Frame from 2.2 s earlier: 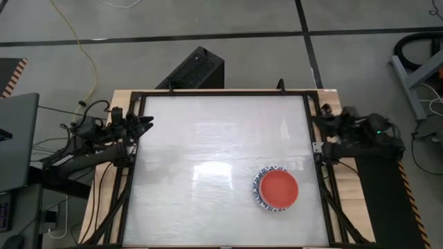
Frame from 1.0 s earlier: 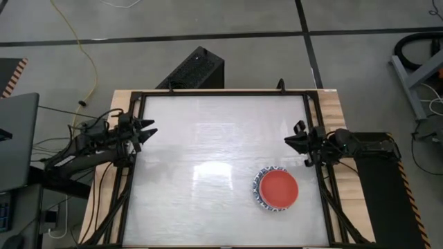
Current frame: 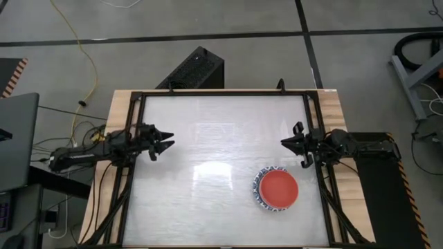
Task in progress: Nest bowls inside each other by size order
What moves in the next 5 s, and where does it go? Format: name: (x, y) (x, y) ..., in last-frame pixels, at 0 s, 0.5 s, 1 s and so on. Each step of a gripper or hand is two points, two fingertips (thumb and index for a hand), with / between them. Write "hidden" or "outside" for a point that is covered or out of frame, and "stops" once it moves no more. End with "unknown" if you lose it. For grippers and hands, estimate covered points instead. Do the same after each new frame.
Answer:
robot's left gripper: (174, 135)/(174, 142) (173, 140)/(173, 148) (173, 141)/(173, 149) (174, 145)/(173, 153) stops

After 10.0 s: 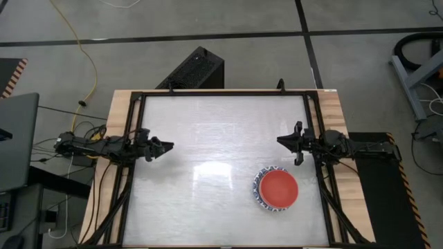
robot's left gripper: (174, 145)/(173, 148) (172, 137)/(173, 143) (171, 135)/(172, 141) (171, 136)/(172, 140) (171, 136)/(172, 141) (167, 128)/(170, 134) (165, 125)/(170, 132) (164, 123)/(169, 131) stops

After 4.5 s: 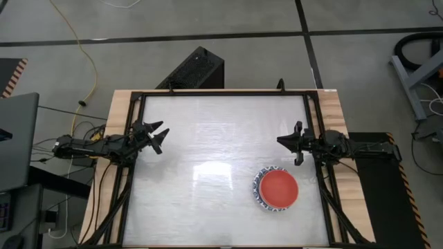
human hand: outside outside outside outside outside outside outside outside (1, 246)/(15, 233) (1, 247)/(10, 238) (1, 248)/(8, 241)

